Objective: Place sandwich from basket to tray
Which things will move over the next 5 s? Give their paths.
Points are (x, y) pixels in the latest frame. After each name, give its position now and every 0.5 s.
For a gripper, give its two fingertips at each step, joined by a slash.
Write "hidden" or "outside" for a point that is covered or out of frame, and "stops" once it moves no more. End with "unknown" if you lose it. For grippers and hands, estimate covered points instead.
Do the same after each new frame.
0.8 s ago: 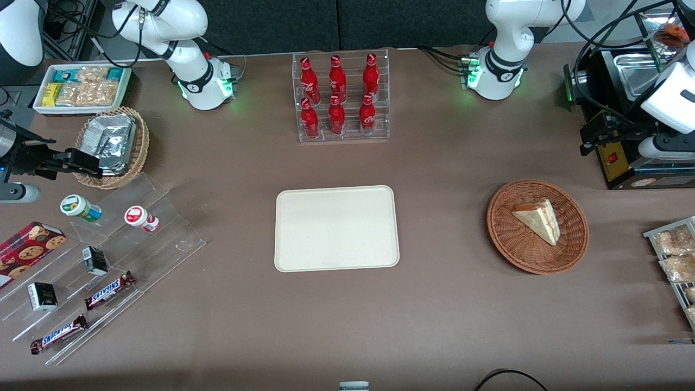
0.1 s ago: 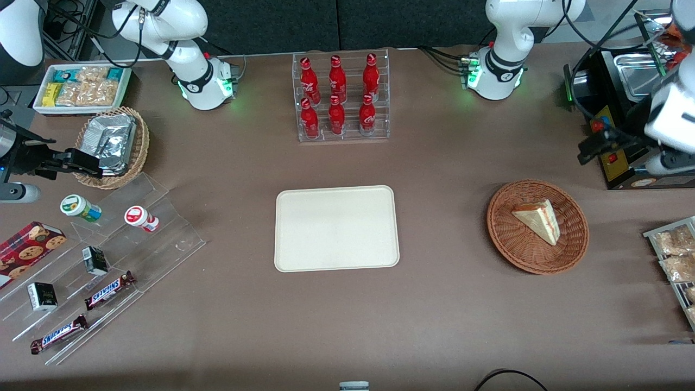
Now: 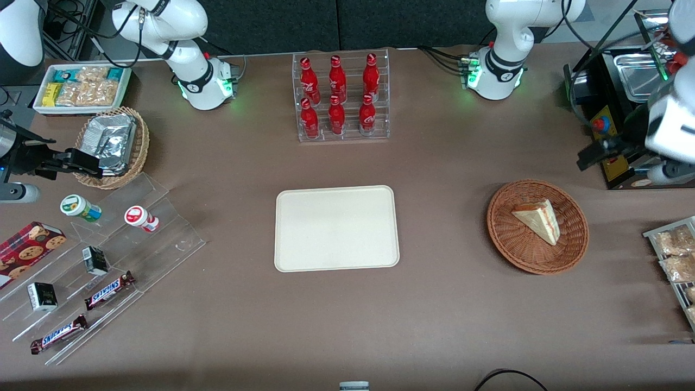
triangular sandwich: (540, 220) (540, 220) (540, 220) (540, 220) (540, 220) (541, 220) hidden hidden hidden (344, 220) (343, 226)
gripper: (581, 167)/(621, 155) (555, 204)/(583, 185) (544, 211)/(566, 190) (536, 228)/(551, 205) (529, 227)/(540, 210) (536, 223)/(542, 214) (511, 213)/(515, 209) (434, 199)/(439, 196) (379, 198)/(385, 197) (345, 209)/(351, 208) (344, 220)/(349, 219)

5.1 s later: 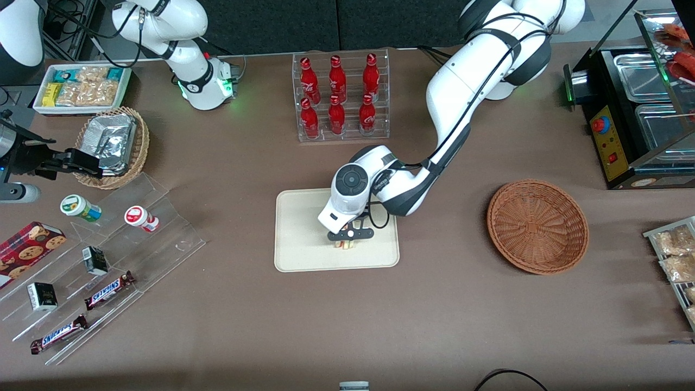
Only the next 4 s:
gripper: (343, 221)/(349, 220) (333, 224)/(354, 222) (371, 224)/(404, 218) (455, 209)/(490, 206) (525, 197)/(560, 195) (570, 168)/(610, 164) (585, 156)/(628, 153) (600, 155)/(644, 152) (596, 159)/(644, 156)

